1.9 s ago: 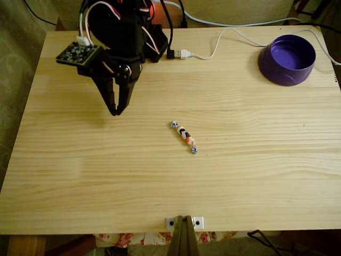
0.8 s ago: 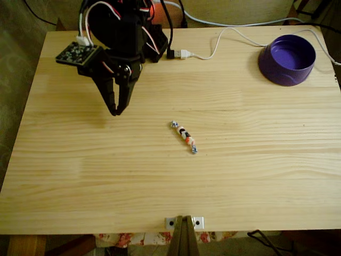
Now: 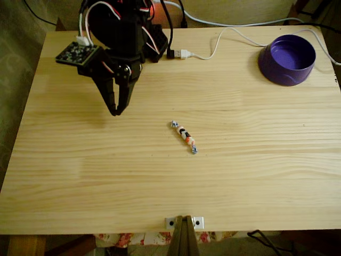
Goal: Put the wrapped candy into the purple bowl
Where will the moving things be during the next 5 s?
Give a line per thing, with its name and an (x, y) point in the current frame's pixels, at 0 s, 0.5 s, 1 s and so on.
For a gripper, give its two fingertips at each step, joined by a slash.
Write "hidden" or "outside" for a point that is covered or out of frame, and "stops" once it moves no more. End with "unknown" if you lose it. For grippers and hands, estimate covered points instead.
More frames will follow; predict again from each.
gripper: (117, 115)/(118, 115) (118, 115)/(119, 115) (115, 115)/(116, 116) (119, 117)/(121, 117) (155, 117)/(156, 117) (164, 133)/(165, 132) (182, 129)/(185, 127) (184, 135)/(201, 126) (179, 140)/(196, 129) (174, 140)/(191, 129) (176, 140)/(190, 131)

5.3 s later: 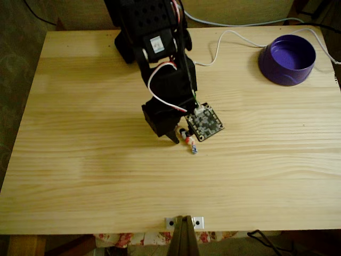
wrapped candy: (185, 137) (183, 139) (186, 140) (237, 107) (313, 18) (311, 22) (311, 27) (306, 37) (293, 54) (290, 59) (290, 59)
gripper: (178, 142)/(190, 135) (178, 141)/(184, 137) (182, 143)/(189, 140) (231, 116)/(241, 110) (308, 33)/(315, 24) (308, 29)/(308, 22) (311, 36)/(310, 30) (315, 35)/(314, 23) (328, 48)/(328, 47) (207, 121)/(209, 120) (113, 127)/(115, 127)

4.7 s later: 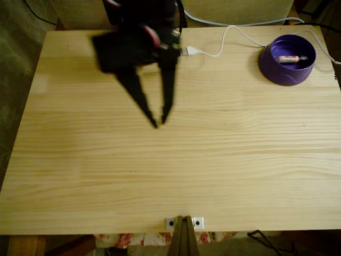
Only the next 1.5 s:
gripper: (158, 127)/(160, 127) (110, 124)/(111, 125) (120, 124)/(121, 125) (116, 124)/(117, 124)

